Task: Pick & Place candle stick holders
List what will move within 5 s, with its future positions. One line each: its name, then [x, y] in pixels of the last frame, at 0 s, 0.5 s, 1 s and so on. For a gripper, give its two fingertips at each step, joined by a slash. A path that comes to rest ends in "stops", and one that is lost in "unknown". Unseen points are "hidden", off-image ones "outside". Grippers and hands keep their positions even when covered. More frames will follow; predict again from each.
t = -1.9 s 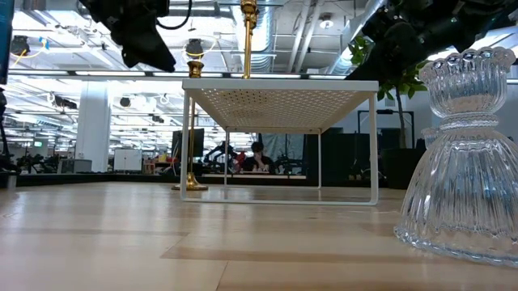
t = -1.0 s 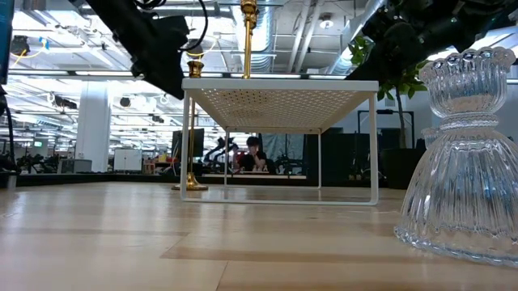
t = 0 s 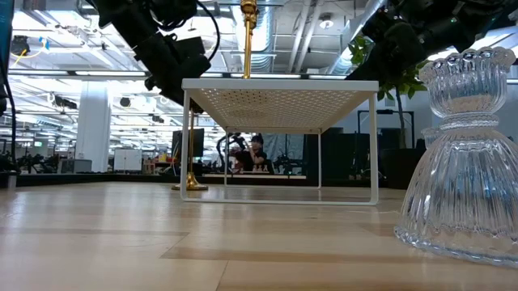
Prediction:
gold candlestick holder: [193, 127] [188, 112] [177, 52] [221, 40] [237, 55] [242, 53] [244, 56] [246, 58] [249, 64] stops
robot's left gripper: [196, 112]/[200, 112] [195, 95]/[195, 95] [184, 38]/[184, 37] [224, 23]/[225, 23] [242, 48]/[243, 48] [248, 43]/[249, 42] [248, 47]/[249, 47] [251, 50]/[251, 50] [253, 58]/[254, 57] [250, 61]/[252, 59] [248, 58]/[252, 54]

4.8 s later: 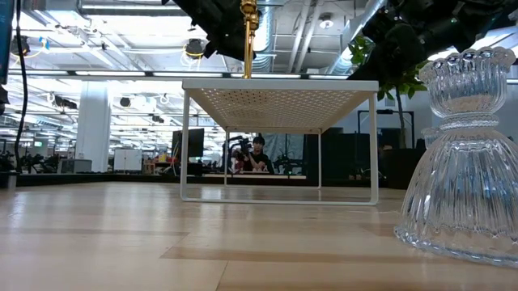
robot's left gripper: [249, 62]/[252, 59] [246, 46]/[249, 42] [239, 12]/[242, 6] outside outside [164, 12]/[164, 12] [137, 43]/[136, 43] [142, 64]/[142, 64] [148, 74]/[147, 74] [150, 70]/[150, 70] [150, 70]/[150, 70]
robot's right gripper: [341, 85]/[341, 85] [341, 85]/[341, 85] [341, 86]/[341, 86] [341, 86]/[341, 86] [340, 84]/[340, 84] [343, 89]/[343, 89] [344, 89]/[344, 89] [359, 101]/[359, 101] [405, 102]/[405, 102] [429, 97]/[429, 97] [436, 126]/[436, 126]

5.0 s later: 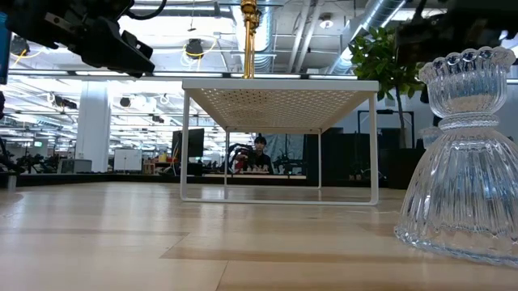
clear glass candlestick holder: [435, 162] [440, 162] [445, 162] [447, 153] [415, 113] [379, 85] [333, 79] [307, 87] [302, 94] stops
robot's right gripper: [436, 126]/[436, 126] [443, 132]/[439, 139] [446, 142]/[446, 144] [443, 139]/[443, 139] [419, 84]/[419, 85] [383, 56]/[383, 56] [340, 62]/[340, 62] [308, 60]/[308, 60] [303, 72]/[303, 72] stops

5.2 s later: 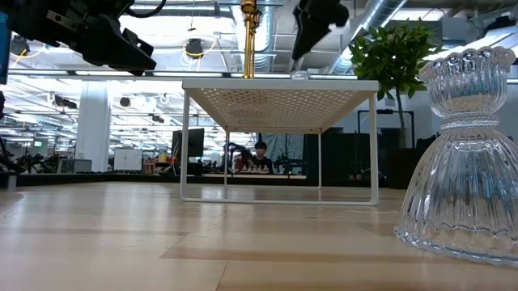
robot's right gripper: [296, 59]/[295, 58] [311, 19]/[310, 20] outside outside outside outside outside outside outside outside outside/[461, 1]

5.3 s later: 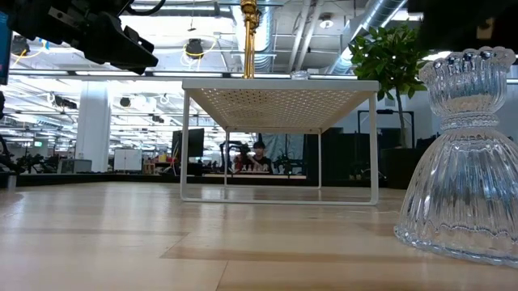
clear glass candlestick holder: [469, 158] [490, 158] [490, 158] [490, 158] [490, 158] [490, 158] [490, 158] [490, 158] [496, 157] [512, 155] [490, 130]
robot's right gripper: [421, 10]/[425, 40] outside/[443, 26] [479, 10]/[477, 28] [466, 32]/[465, 55] [459, 24]/[459, 49] [486, 51]/[480, 73] [467, 53]/[464, 73] [477, 51]/[473, 71] [487, 49]/[482, 70] [495, 108]/[491, 125] [510, 103]/[509, 106]

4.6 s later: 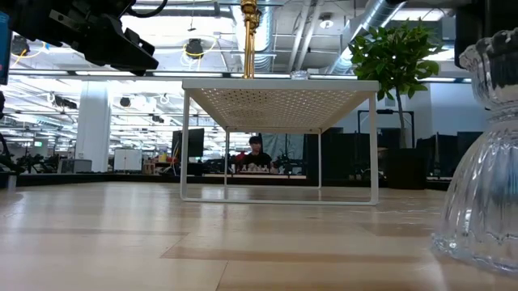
clear glass candlestick holder: [510, 154] [483, 120] [432, 41] [351, 8] [317, 27] [300, 41] [302, 52] [303, 57] stops
robot's right gripper: [495, 112]/[493, 122] [495, 84]/[493, 87] outside outside [308, 12]/[308, 14] [308, 35]/[309, 36] [303, 44]/[304, 45] stops

